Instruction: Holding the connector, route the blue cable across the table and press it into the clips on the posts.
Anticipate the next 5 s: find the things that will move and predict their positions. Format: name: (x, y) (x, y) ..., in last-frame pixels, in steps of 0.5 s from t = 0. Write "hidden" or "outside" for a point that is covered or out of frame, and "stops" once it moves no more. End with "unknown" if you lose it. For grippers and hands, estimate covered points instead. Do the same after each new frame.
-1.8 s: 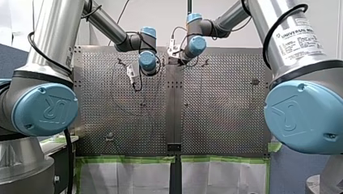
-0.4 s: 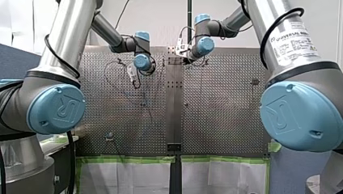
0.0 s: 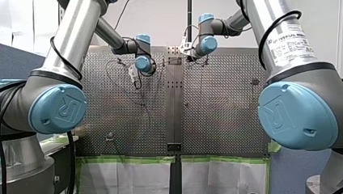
robot's left gripper: (152, 68) (152, 69) (151, 68) (153, 66) (157, 57) (165, 51) (175, 50) (176, 54) (176, 55) (174, 61) (174, 62)
robot's right gripper: (189, 58) (190, 60) (190, 60) (190, 59) (192, 59) (194, 58) (195, 57) (196, 59) stops

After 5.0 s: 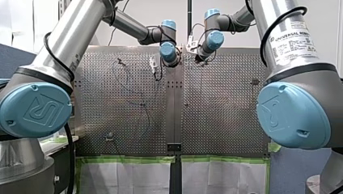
robot's left gripper: (174, 62) (174, 62) (174, 62) (174, 60) (176, 66) (179, 74) (180, 92) (179, 109) (183, 105) (180, 106) (179, 103)
robot's right gripper: (197, 59) (197, 59) (197, 59) (197, 59) (196, 64) (199, 74) (201, 84) (202, 98) (205, 102) (206, 104) (209, 103)

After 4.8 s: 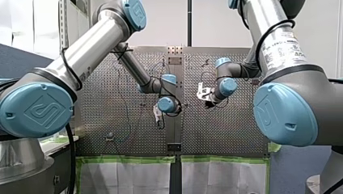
robot's left gripper: (179, 107) (177, 100) (177, 102) (178, 104) (184, 100) (194, 99) (202, 106) (204, 112) (203, 101) (203, 104) (199, 104)
robot's right gripper: (207, 104) (212, 103) (212, 102) (214, 102) (216, 103) (220, 102) (221, 98) stops

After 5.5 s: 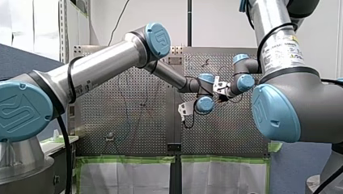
blue cable with connector: (150, 101) (150, 101) (150, 99) (150, 97) (151, 96) (151, 94) stops
robot's left gripper: (198, 105) (201, 105) (199, 97) (201, 87) (202, 75) (200, 65) (197, 64) (196, 68) (196, 69) (196, 71) (199, 64)
robot's right gripper: (220, 98) (220, 98) (220, 86) (219, 81) (221, 68) (221, 59) (220, 59) (223, 59) stops

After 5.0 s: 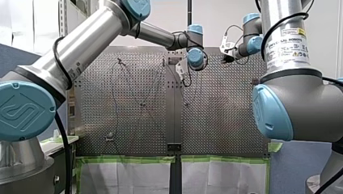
robot's left gripper: (199, 64) (201, 60) (195, 57) (189, 48) (192, 40) (197, 47) (194, 57) (192, 66) (188, 75) (182, 90) (165, 98)

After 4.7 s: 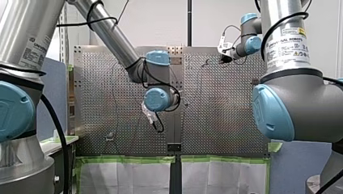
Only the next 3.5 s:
robot's left gripper: (176, 95) (159, 101) (149, 106) (145, 109) stops

